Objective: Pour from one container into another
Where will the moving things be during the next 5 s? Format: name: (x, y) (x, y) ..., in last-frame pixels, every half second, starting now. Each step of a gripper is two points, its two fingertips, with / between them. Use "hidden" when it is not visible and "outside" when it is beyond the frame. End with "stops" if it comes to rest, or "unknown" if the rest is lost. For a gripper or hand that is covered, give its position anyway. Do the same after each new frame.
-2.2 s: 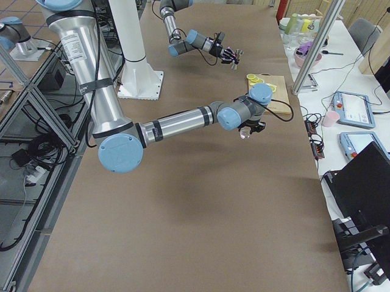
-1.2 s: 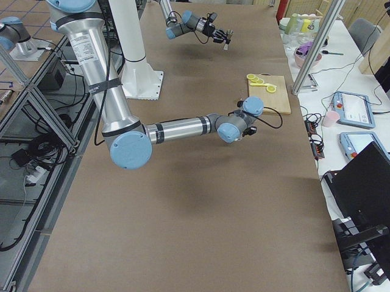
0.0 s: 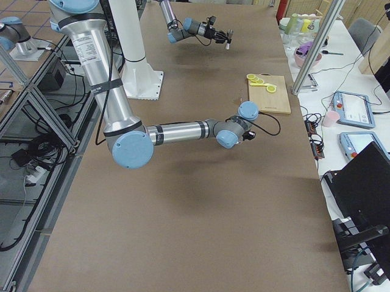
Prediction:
small clear glass cup: (239, 139) (238, 137) (234, 135) (223, 131) (214, 127) (213, 127) (212, 126) hidden hidden hidden hidden
steel jigger: (229, 40) (229, 41) (229, 42) (229, 43) (228, 43) (228, 45) (227, 46) (227, 47) stops
robot's left gripper: (231, 41)/(230, 43) (231, 43)/(231, 45) (231, 43)/(231, 45) (231, 43)/(231, 45) (230, 45)/(229, 46) (228, 46)/(228, 48) (229, 47)/(228, 49) (229, 49)/(229, 50) stops
robot's right gripper: (234, 136)/(243, 139) (234, 137)/(243, 140) (229, 132)/(238, 134) (216, 126)/(225, 129) (210, 125)/(218, 127) (207, 125)/(216, 127) (205, 124)/(217, 128) (199, 127)/(214, 132) (205, 139)/(219, 146) (214, 154)/(227, 164) (219, 162)/(226, 178)

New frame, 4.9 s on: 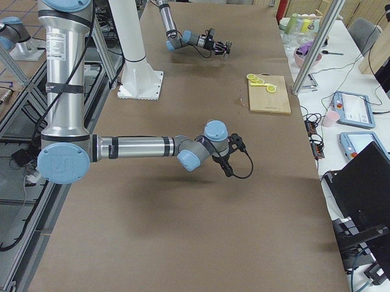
robot's left gripper: (230, 51)/(229, 53) (229, 53)/(229, 54) (229, 53)/(229, 55) (229, 53)/(229, 55) (229, 53)/(229, 55) (229, 52)/(228, 56) (229, 51)/(228, 56) (228, 48)/(226, 56) (223, 44)/(221, 52) (213, 43)/(210, 50) (211, 35)/(208, 43)
robot's right gripper: (219, 160)/(228, 174) (218, 168)/(221, 185) (216, 177)/(215, 196) (210, 185)/(207, 204) (209, 184)/(206, 203) (208, 183)/(205, 201) (212, 181)/(210, 199) (212, 180)/(209, 198) (214, 176)/(213, 194) (212, 176)/(213, 195) (213, 170)/(215, 188)

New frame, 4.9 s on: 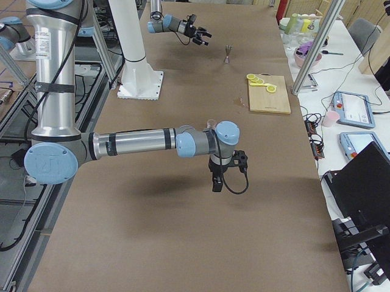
robot's left gripper: (211, 37)/(208, 44) (217, 31)/(214, 39) (227, 25)/(224, 34) (233, 16)/(231, 24) (233, 7)/(230, 14) (231, 1)/(230, 6) outside outside stops

